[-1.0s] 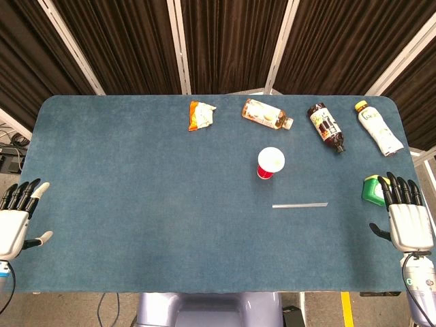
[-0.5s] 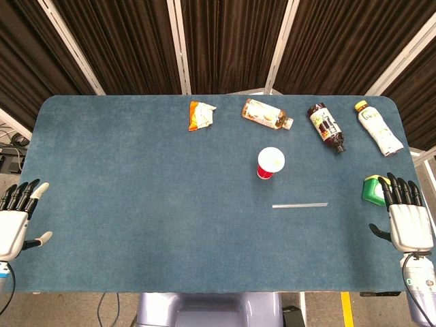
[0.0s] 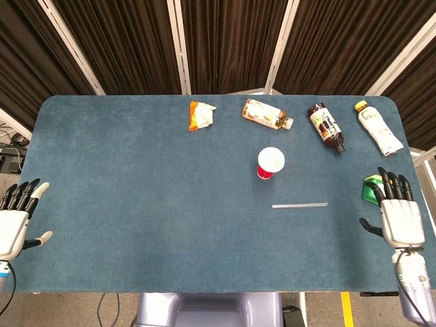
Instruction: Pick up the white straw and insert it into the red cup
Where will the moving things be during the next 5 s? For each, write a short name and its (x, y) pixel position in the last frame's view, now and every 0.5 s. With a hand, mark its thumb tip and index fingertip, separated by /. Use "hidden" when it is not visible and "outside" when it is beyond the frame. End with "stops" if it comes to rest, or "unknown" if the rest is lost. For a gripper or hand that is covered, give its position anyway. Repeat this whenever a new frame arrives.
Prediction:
white straw: (300, 205) (300, 205) (300, 205) (300, 205) (300, 205) (300, 205) (299, 205) (298, 203) (299, 185) (305, 155) (297, 132)
right robot hand: (360, 219)/(365, 183) (312, 206)/(312, 190) (296, 207)/(296, 196) (293, 210)/(293, 202) (293, 209)/(293, 202) (289, 209)/(289, 202) (289, 208)/(289, 202) (288, 204)/(288, 199) (290, 186)/(291, 180) (299, 155)/(302, 149) (302, 129)/(306, 124)

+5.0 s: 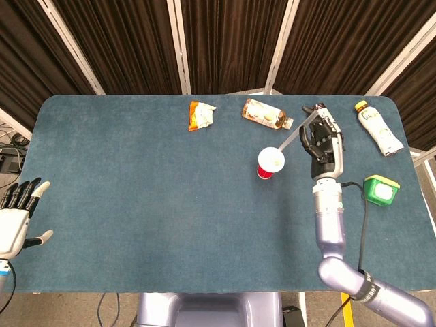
white straw: (297, 132) (285, 138) (293, 138) (290, 143) (292, 142) (291, 141) (288, 143) (278, 154) (275, 162) stops
right robot hand: (302, 129)/(306, 124) (287, 136)/(291, 131) (294, 136)/(298, 132) (294, 140)/(297, 136) (294, 139)/(298, 135) (293, 138)/(296, 135) (290, 140)/(293, 137) (282, 145)/(287, 144) (286, 151)/(294, 139) (323, 164)/(348, 120) (362, 214)/(374, 166)

